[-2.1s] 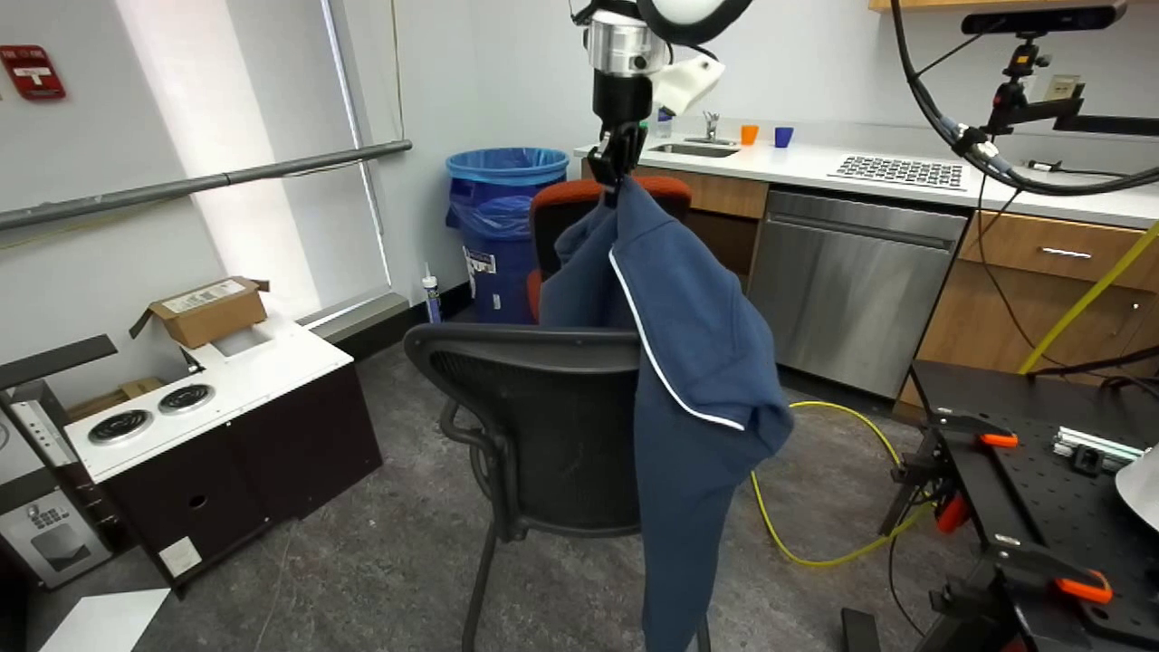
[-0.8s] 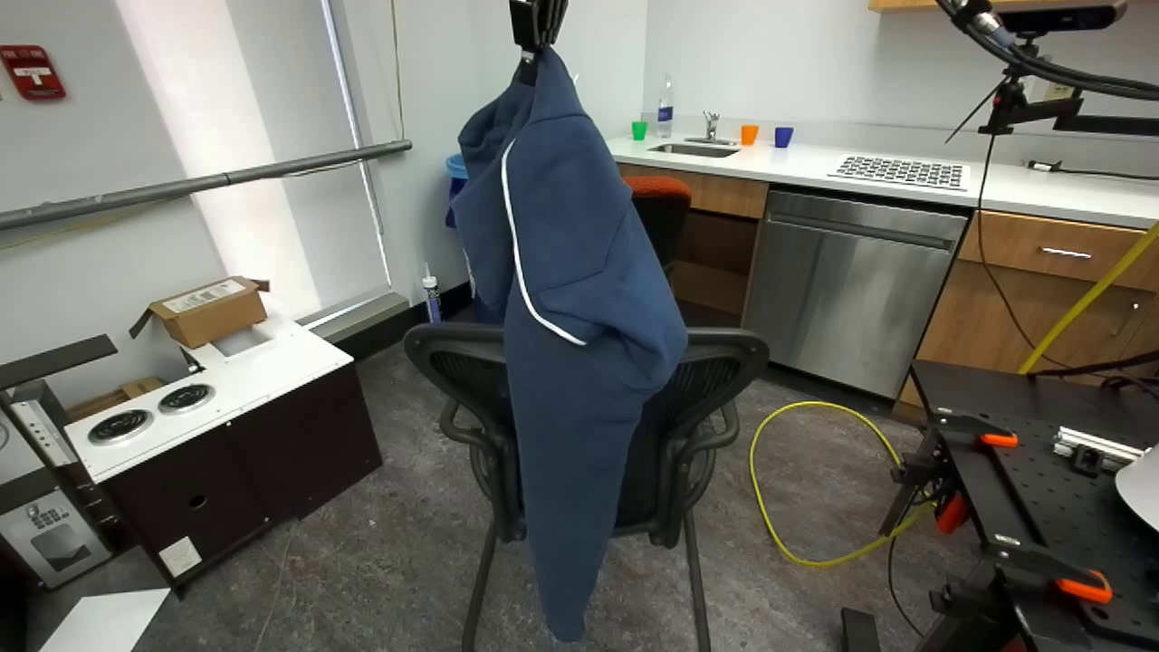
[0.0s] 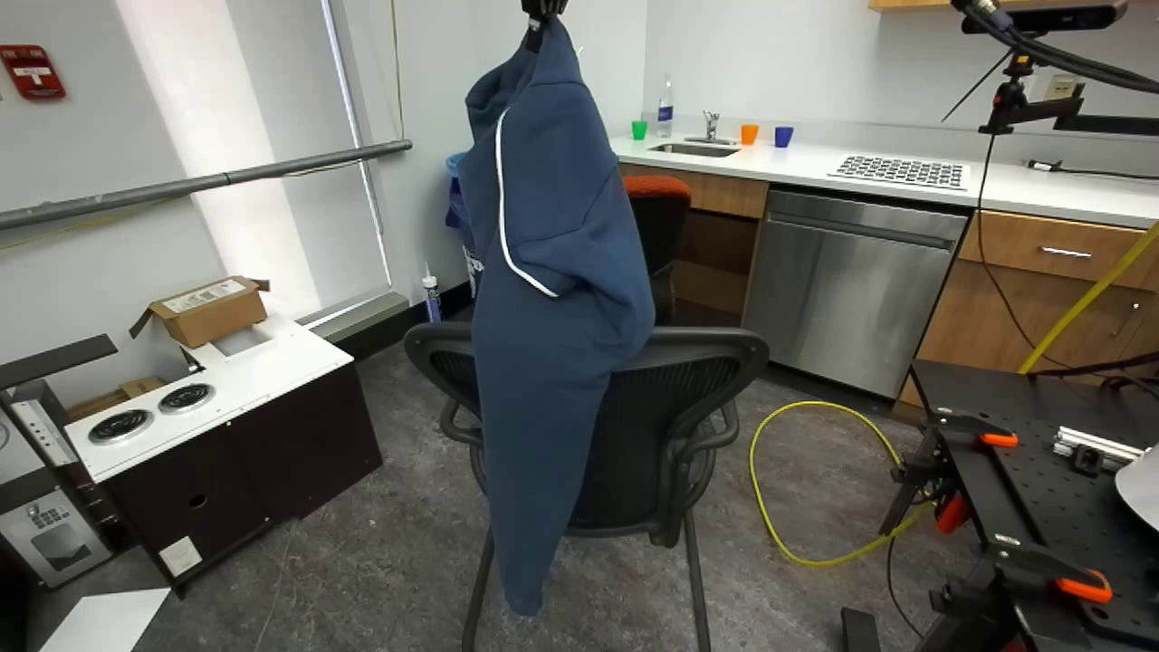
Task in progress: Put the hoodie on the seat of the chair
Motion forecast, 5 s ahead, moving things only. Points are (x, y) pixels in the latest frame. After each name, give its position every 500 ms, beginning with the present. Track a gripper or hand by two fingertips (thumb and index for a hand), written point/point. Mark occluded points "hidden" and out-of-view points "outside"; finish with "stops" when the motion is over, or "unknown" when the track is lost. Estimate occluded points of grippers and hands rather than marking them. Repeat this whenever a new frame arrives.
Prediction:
navy blue hoodie: (551, 270) (561, 277) (569, 295) (571, 328) (572, 370) (566, 389) (561, 408) (558, 420) stops
human hand: outside outside outside (1145, 83)/(1121, 100) (1137, 138)/(1114, 147) outside outside outside outside outside (1119, 187)/(1087, 199)
gripper: (542, 47)/(538, 49) (578, 50)/(574, 51) (594, 62)/(591, 63) (599, 114)/(596, 115) (621, 183)/(617, 187) (636, 199)/(622, 215) (623, 192)/(608, 212) (600, 197)/(598, 218) (635, 233)/(653, 257) (658, 260)/(672, 287) (659, 272)/(666, 300)

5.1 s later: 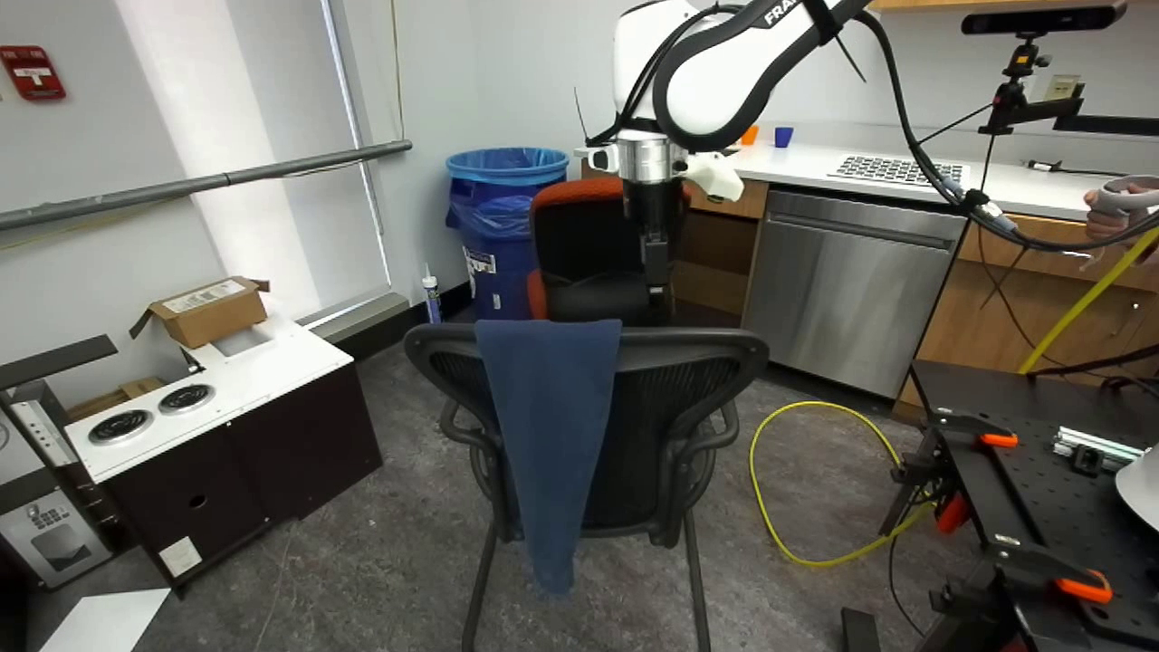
human hand: (1119, 187)/(1087, 199) (1109, 200)/(1075, 211) (1117, 185)/(1085, 196) (1113, 190)/(1076, 199) (1126, 221)/(1088, 230) (1124, 217)/(1086, 227) (1121, 214)/(1083, 225) (1139, 233)/(1106, 239) (1157, 254)/(1146, 264) outside outside
gripper: (653, 276)/(657, 304) (616, 292)/(604, 322) (603, 309)/(588, 342) (595, 283)/(577, 314) (605, 302)/(588, 336) (605, 316)/(588, 351) (593, 309)/(572, 344) (589, 311)/(567, 347) (596, 314)/(568, 349) (606, 316)/(573, 349) (620, 320)/(587, 351)

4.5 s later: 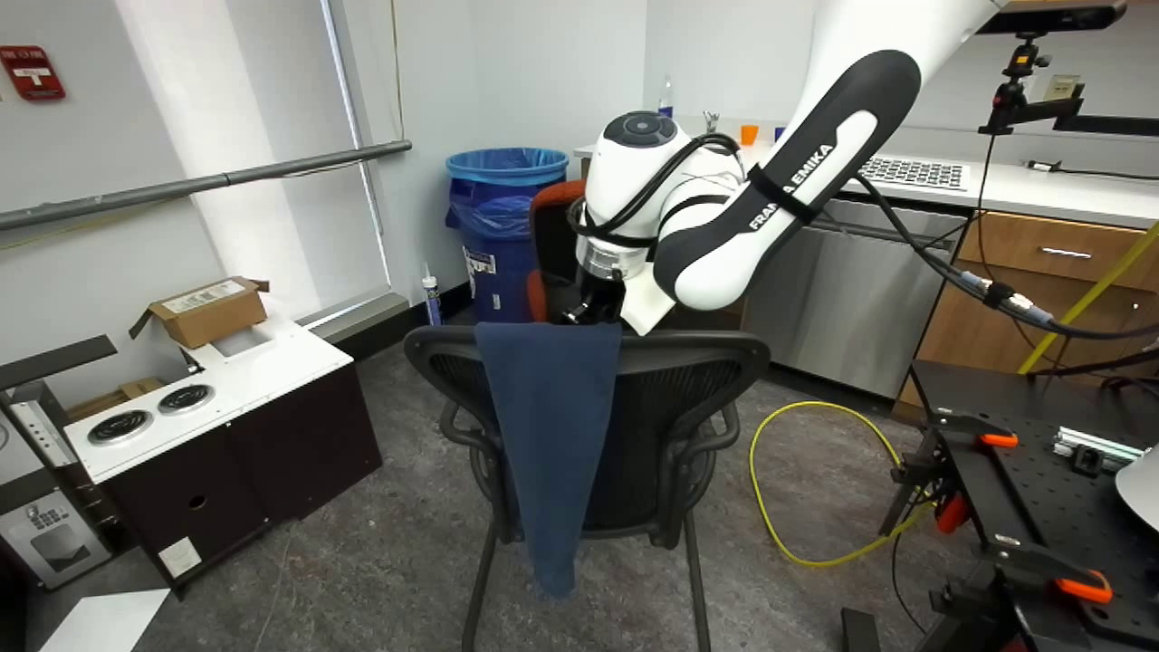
navy blue hoodie: (556, 424) (556, 425) (557, 425) (563, 423) (573, 420) (589, 414) (613, 395) (629, 376) (635, 356) (639, 338) (636, 330)
human hand: outside outside outside outside outside (1111, 192)/(1082, 203) (1058, 176)/(1034, 188) (1037, 158)/(1016, 170) (1027, 143)/(1007, 156) stops
gripper: (605, 316)/(572, 349) (619, 320)/(585, 351) (632, 328)/(599, 351) (627, 343)/(612, 353) (631, 349)/(629, 350) (639, 323)/(637, 324) (623, 287)/(621, 287) (613, 262)/(612, 263) (619, 229)/(617, 230) (635, 208)/(634, 209) (638, 210)/(636, 211)

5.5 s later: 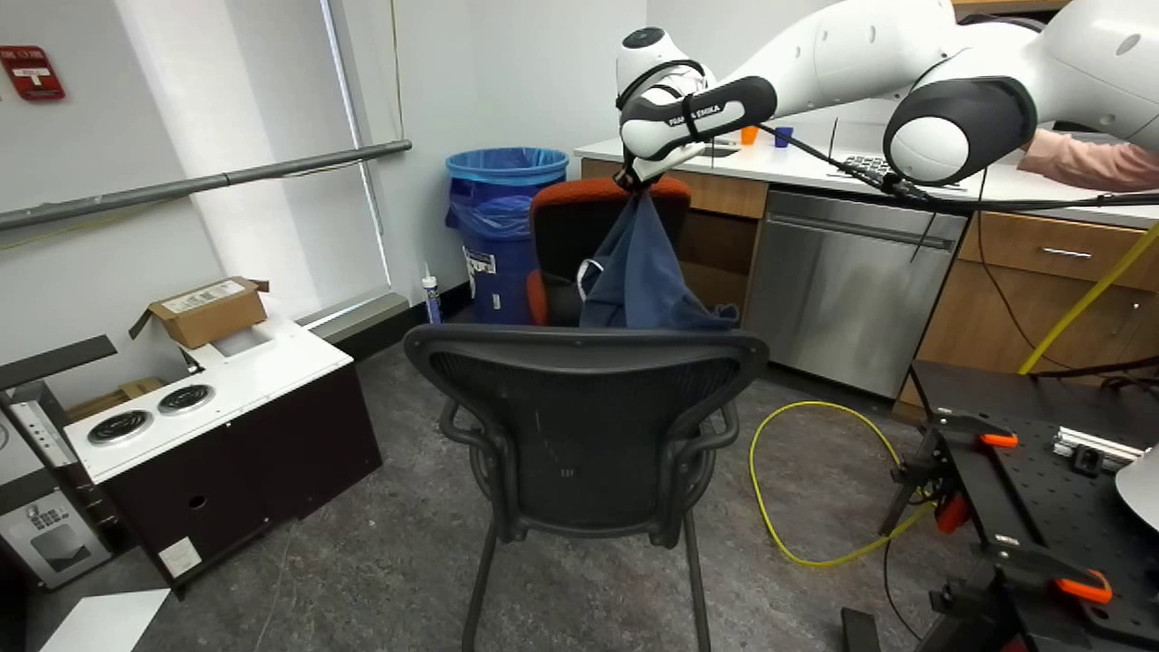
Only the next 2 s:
navy blue hoodie: (634, 322) (615, 314) (579, 351) (579, 373) hidden
human hand: (1021, 139)/(1005, 154) (1020, 148)/(1003, 161) (1018, 176)/(1000, 188) (1103, 183)/(1078, 192) outside
gripper: (644, 197)/(642, 198) (628, 184)/(626, 185) (576, 234)/(575, 235) (578, 265)/(577, 266) (591, 263)/(583, 271)

